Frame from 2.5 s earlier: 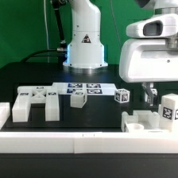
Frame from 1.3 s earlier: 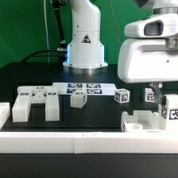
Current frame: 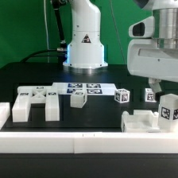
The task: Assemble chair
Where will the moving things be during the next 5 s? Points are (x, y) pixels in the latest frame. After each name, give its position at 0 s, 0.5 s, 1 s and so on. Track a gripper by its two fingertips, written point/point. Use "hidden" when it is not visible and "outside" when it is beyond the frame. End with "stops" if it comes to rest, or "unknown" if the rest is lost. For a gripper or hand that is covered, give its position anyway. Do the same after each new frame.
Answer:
white chair leg: (169, 113) (169, 113) (169, 113) (170, 113) (171, 113) (165, 113) (157, 112) stops
white chair seat: (149, 125) (149, 125) (149, 125) (148, 125) (148, 124) (145, 124) (139, 124) stops
gripper: (163, 102)/outside (157, 103)/outside (157, 105)/outside (157, 106)/outside (164, 105)/(176, 104) (161, 104)/(176, 105) (150, 103)/(169, 106) (144, 100)/outside (143, 85)/outside (141, 84)/(176, 86) (90, 81)/(121, 82)

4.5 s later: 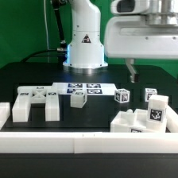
gripper: (141, 84)/(176, 86) (90, 81)/(121, 82) (89, 82)/(120, 83) (67, 88)/(94, 91) (66, 88)/(93, 90) (62, 89)/(88, 91) (63, 89)/(89, 90) (64, 92)/(89, 93) (66, 93)/(91, 95) (67, 98)/(92, 100) (73, 99)/(85, 100)

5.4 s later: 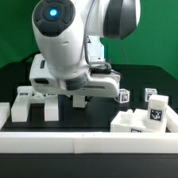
white chair leg: (80, 98) (91, 87) (95, 85) (104, 79) (105, 85) (111, 87) (118, 89) (121, 91) (123, 97) (124, 99) (124, 103)
gripper: (74, 99)/(85, 100) (88, 83)/(100, 84) (89, 86)/(101, 87) (96, 77)/(111, 78) (98, 81)/(113, 81) (106, 79)/(121, 80) (113, 80)/(129, 81) (114, 82)/(129, 82) (116, 87)/(132, 88) (116, 89)/(132, 90) (117, 94)/(132, 94)

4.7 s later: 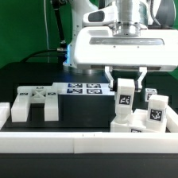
white chair leg: (157, 112) (157, 112) (156, 112) (154, 112) stops
white chair seat: (139, 124) (139, 124) (138, 124) (136, 124) stops
white chair leg: (125, 100) (124, 106) (124, 106) (122, 105) (121, 106) (120, 106) stops
gripper: (118, 90)/(133, 91) (117, 96)/(132, 97) (117, 96)/(132, 97) (115, 96)/(130, 97) (111, 97)/(130, 98) (102, 97)/(136, 99) (101, 89)/(136, 91) (102, 85)/(138, 86) (100, 91)/(135, 91) (101, 93)/(136, 92) (98, 97)/(133, 97)

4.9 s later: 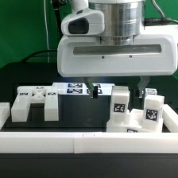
white chair leg: (153, 112) (152, 112) (152, 112) (156, 113) (162, 112) (167, 111) (169, 111) stops
white chair seat: (135, 124) (135, 124) (134, 124) (137, 124) (142, 124) (147, 124) (148, 123) stops
white chair leg: (120, 106) (117, 106) (116, 106) (119, 105) (123, 105) (128, 106) (130, 106) (133, 106) stops
gripper: (98, 97)/(134, 96) (106, 97)/(125, 97) (106, 97)/(122, 98) (111, 96)/(125, 99) (118, 95)/(128, 100) (125, 95)/(129, 101) (134, 95)/(131, 101) (135, 95)/(132, 102) (130, 92)/(138, 105) (125, 93)/(145, 104) (119, 94)/(150, 101)

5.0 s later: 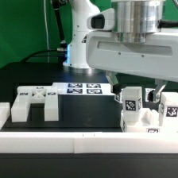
gripper: (119, 94)/(150, 101) (113, 94)/(148, 96) (123, 95)/(140, 96) (126, 95)/(140, 97) (127, 94)/(137, 98) (129, 95)/(135, 99) (131, 94)/(135, 100) (126, 93)/(146, 101) (123, 95)/(153, 100) (119, 97)/(153, 98) (117, 98)/(151, 97)

